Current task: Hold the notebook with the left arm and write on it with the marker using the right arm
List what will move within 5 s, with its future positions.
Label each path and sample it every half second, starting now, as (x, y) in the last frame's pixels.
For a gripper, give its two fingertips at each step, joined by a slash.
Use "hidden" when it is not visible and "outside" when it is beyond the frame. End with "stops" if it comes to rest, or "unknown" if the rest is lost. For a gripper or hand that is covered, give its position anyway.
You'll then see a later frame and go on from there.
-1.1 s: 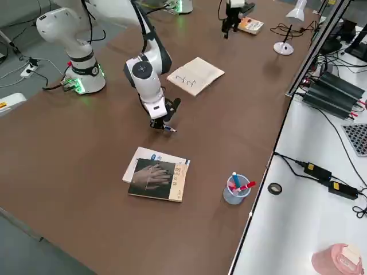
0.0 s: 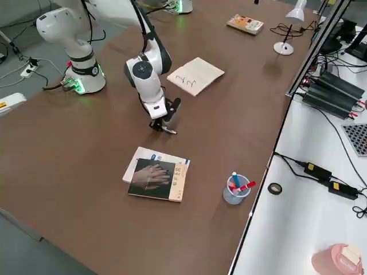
robot's left gripper: (257, 0)/outside outside outside outside outside outside outside outside outside outside outside
robot's right gripper: (161, 130)/(166, 122) (170, 126)/(174, 117) (184, 112)/(189, 100) (190, 88)/(197, 76) (192, 61)/(201, 51) (185, 34)/(198, 26) (182, 31)/(195, 23) (183, 29)/(196, 20) (184, 28)/(197, 20) stops

